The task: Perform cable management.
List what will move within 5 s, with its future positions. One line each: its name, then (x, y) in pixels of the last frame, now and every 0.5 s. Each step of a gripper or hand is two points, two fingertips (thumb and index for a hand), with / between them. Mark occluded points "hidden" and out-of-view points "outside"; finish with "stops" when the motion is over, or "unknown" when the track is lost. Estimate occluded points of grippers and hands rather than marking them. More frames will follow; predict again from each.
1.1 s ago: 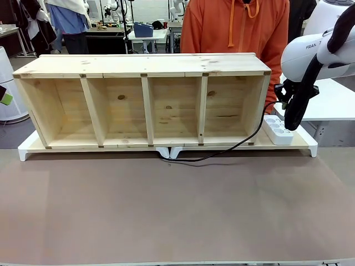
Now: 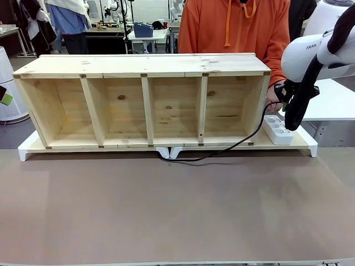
black power cable with plug: (237, 144) (237, 144) (237, 141) (238, 138) (240, 137) (245, 134) (253, 149) (263, 173) (274, 184) (274, 188) (261, 198)
right gripper: (283, 110)/(292, 110) (283, 110)/(292, 110) (282, 110)/(295, 110) (277, 107)/(301, 108) (275, 106)/(303, 107) stops
human hand: (267, 108)/(272, 112) (268, 108)/(274, 109) (267, 107)/(272, 111) (269, 106)/(276, 111) (272, 103)/(278, 108) (291, 105)/(294, 109) (320, 112)/(323, 122) (339, 117)/(342, 132) outside (306, 89)/(311, 93) (286, 103)/(293, 107)

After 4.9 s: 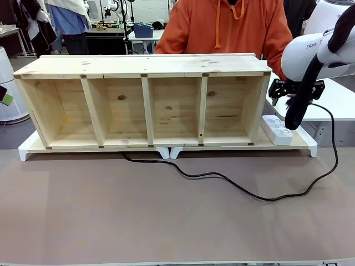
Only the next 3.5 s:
black power cable with plug: (263, 198) (257, 196) stops
human hand: (290, 97)/(296, 103) (275, 116)/(287, 117) (272, 119)/(285, 119) (272, 119)/(285, 121) (271, 120)/(287, 124) (271, 121)/(288, 126) outside outside

